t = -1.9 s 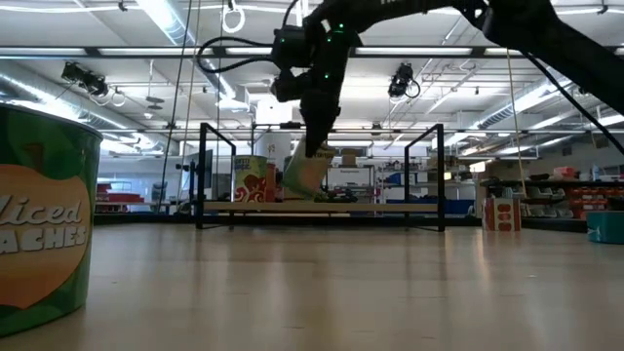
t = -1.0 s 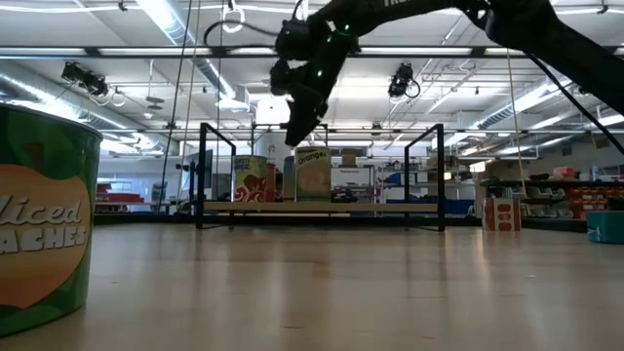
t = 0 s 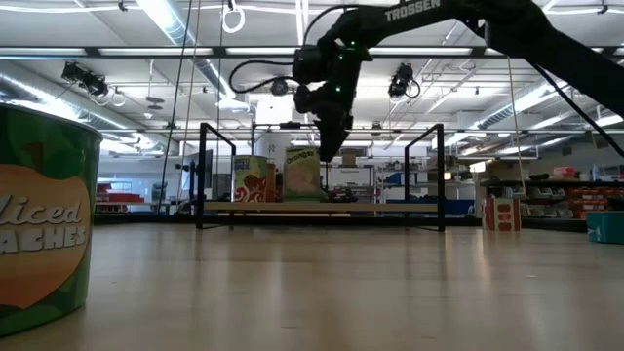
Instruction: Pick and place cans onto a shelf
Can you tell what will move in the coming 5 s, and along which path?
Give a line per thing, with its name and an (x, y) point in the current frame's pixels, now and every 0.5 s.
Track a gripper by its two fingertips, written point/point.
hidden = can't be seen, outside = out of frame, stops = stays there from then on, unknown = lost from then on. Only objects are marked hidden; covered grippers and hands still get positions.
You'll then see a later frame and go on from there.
green oranges can: (302, 175) (293, 173) stops
robot's right gripper: (322, 160)/(326, 161) (304, 147)/(307, 148) (289, 144)/(292, 146) (290, 149)/(293, 149) (286, 147)/(289, 147) (284, 151)/(288, 149) (280, 149)/(284, 148) (281, 121)/(286, 121) outside outside (539, 82)/(538, 95)

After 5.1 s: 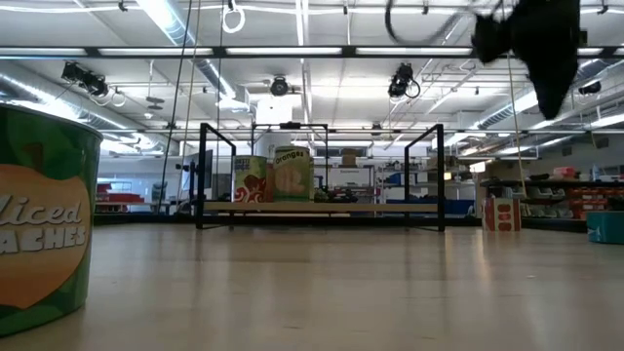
green oranges can: (292, 174) (292, 174) (292, 174) (292, 174) (292, 174) (294, 174) (307, 177) (312, 177) stops
short teal can: (610, 227) (617, 227) (622, 227) (579, 184) (462, 144) (378, 164) (386, 182) (377, 186) (386, 193) stops
robot's right gripper: (551, 116)/(556, 123) (603, 218)/(609, 209) outside outside (393, 94)/(398, 112) (391, 182)/(379, 175) (392, 191)/(385, 187) (384, 190)/(376, 190) (394, 186)/(385, 190) (388, 167)/(384, 173) (381, 185)/(382, 185)

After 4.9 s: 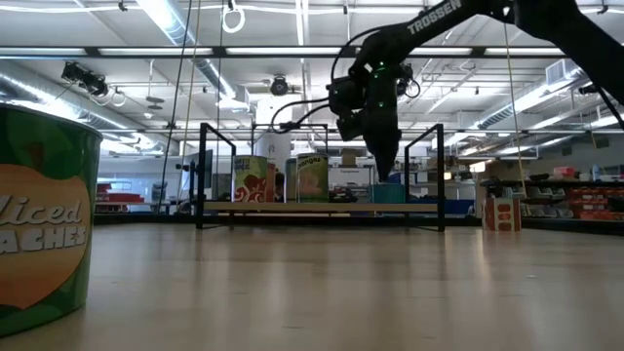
green oranges can: (312, 177) (312, 177) (312, 177) (312, 177) (311, 177) (307, 175) (295, 174) stops
robot's right gripper: (381, 181)/(382, 181) (398, 191)/(398, 191) (389, 175)/(389, 175) (306, 123)/(306, 123) (309, 153)/(309, 153) (303, 155)/(303, 155) (292, 149)/(292, 149) (287, 132)/(287, 132) (299, 147)/(299, 147) (298, 162)/(298, 162) (295, 161)/(295, 161)

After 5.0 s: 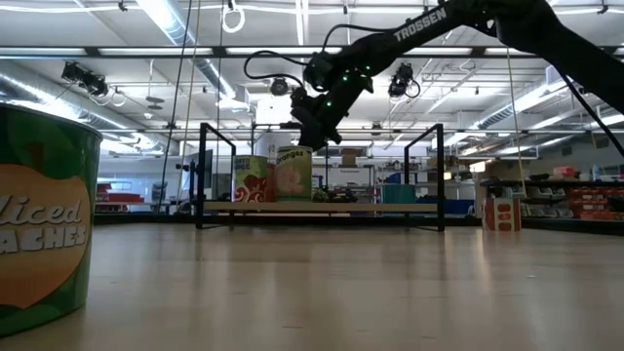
robot's right gripper: (295, 161)/(295, 161) (299, 160)/(299, 160) (298, 157)/(298, 157) (308, 138)/(308, 138) (321, 165)/(321, 165) (315, 163)/(315, 163) (324, 146)/(324, 146) (395, 67)/(395, 67) (473, 78)/(481, 82) outside/(489, 2) outside

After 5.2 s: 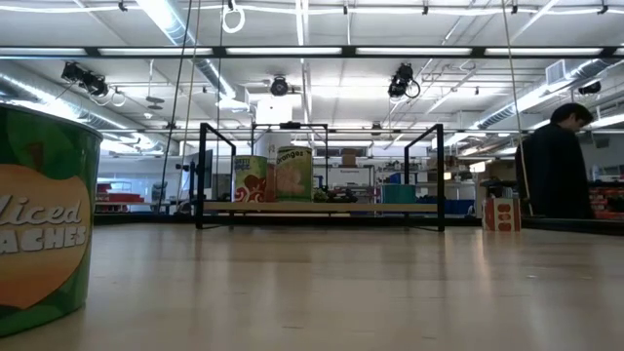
short yellow can: hidden hidden hidden hidden hidden hidden hidden (344, 122) (375, 170) (387, 188) (388, 191)
robot's right gripper: outside outside outside outside outside outside (425, 74)/(405, 99) (347, 128)/(342, 127) (375, 174)/(375, 171) (387, 189)/(387, 187) (385, 190)/(388, 189)

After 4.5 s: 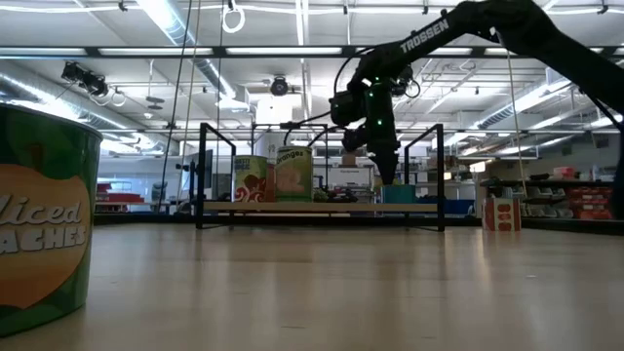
robot's right gripper: (387, 189)/(387, 187) (385, 190)/(388, 189) (377, 146)/(383, 150) (428, 57)/(440, 68) (460, 138)/(499, 147) (475, 183)/(518, 186) (475, 192)/(518, 195) (475, 202)/(520, 207) (471, 201)/(519, 207) (471, 198)/(519, 204) (474, 207)/(515, 211)

